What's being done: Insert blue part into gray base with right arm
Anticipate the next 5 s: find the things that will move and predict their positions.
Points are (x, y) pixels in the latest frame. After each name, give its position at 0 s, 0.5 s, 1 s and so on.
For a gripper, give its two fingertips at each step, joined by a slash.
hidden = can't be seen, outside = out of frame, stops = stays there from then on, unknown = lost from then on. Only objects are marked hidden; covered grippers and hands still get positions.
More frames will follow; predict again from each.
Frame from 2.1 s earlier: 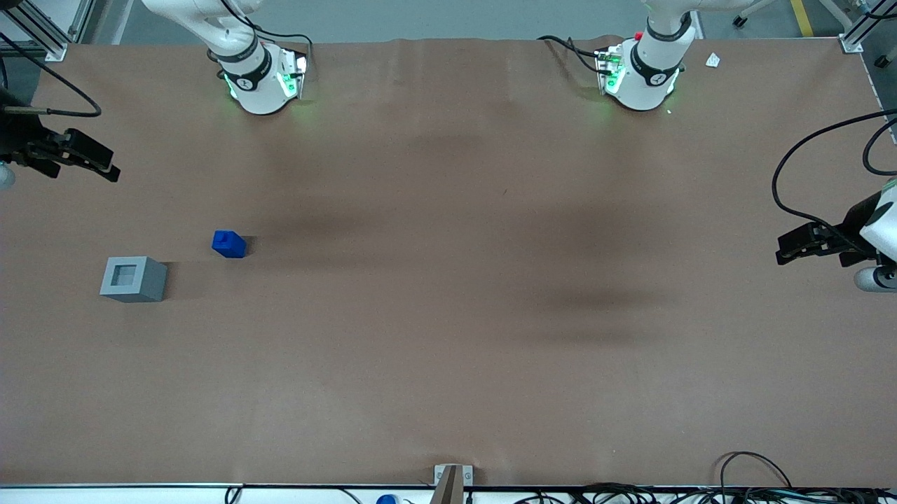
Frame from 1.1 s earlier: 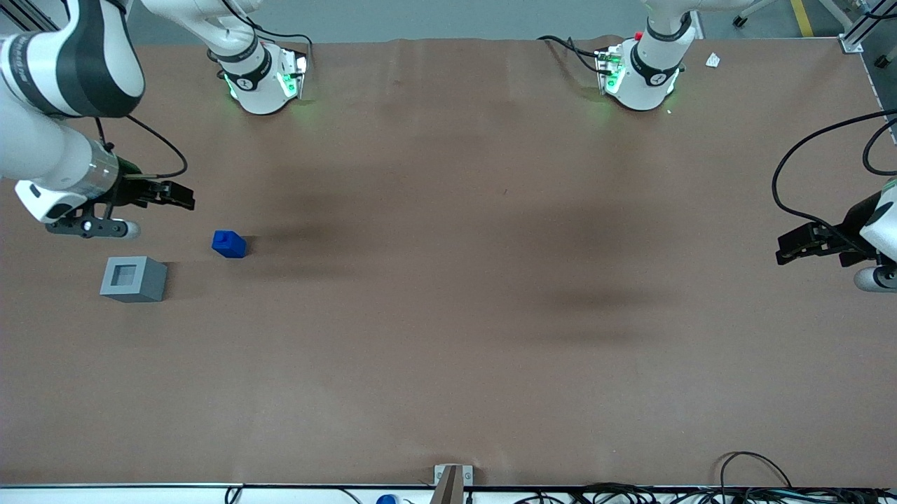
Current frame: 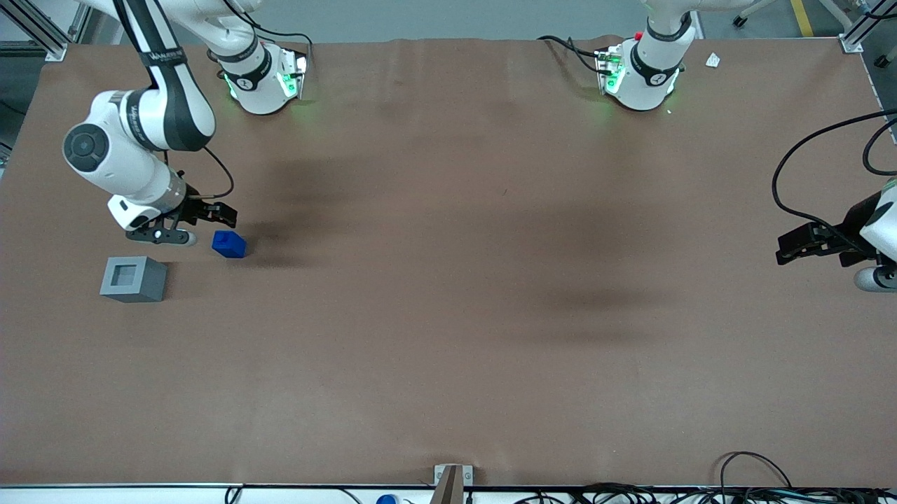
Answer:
blue part: (228, 244) (228, 244) (228, 244) (227, 245) (205, 249) (156, 253) (113, 260) (104, 271) (107, 272) stops
left gripper: (234, 227)/(235, 216) (234, 237)/(235, 225) (234, 241)/(235, 228) (233, 242)/(234, 234) (212, 246)/(213, 238) (162, 249)/(163, 241) (117, 256)/(119, 248) (109, 267)/(111, 259) (112, 269)/(113, 260) stops

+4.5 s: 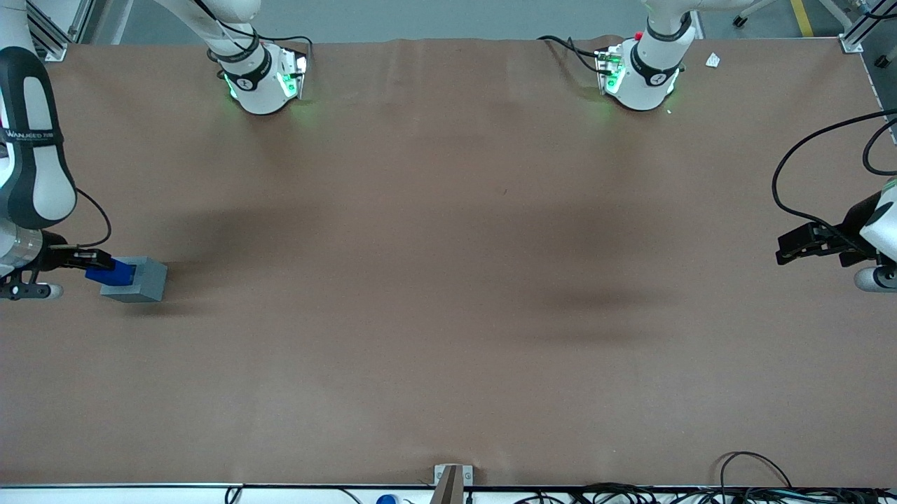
left gripper: (114, 269)/(115, 260) (117, 265)/(118, 257) (118, 265)/(119, 256) (115, 267)/(116, 259) (115, 269)/(116, 260) (119, 268)/(120, 260) (123, 267)/(125, 259) (119, 256)/(121, 247) (115, 244)/(117, 235) (122, 216)/(123, 208) (127, 186)/(128, 178)

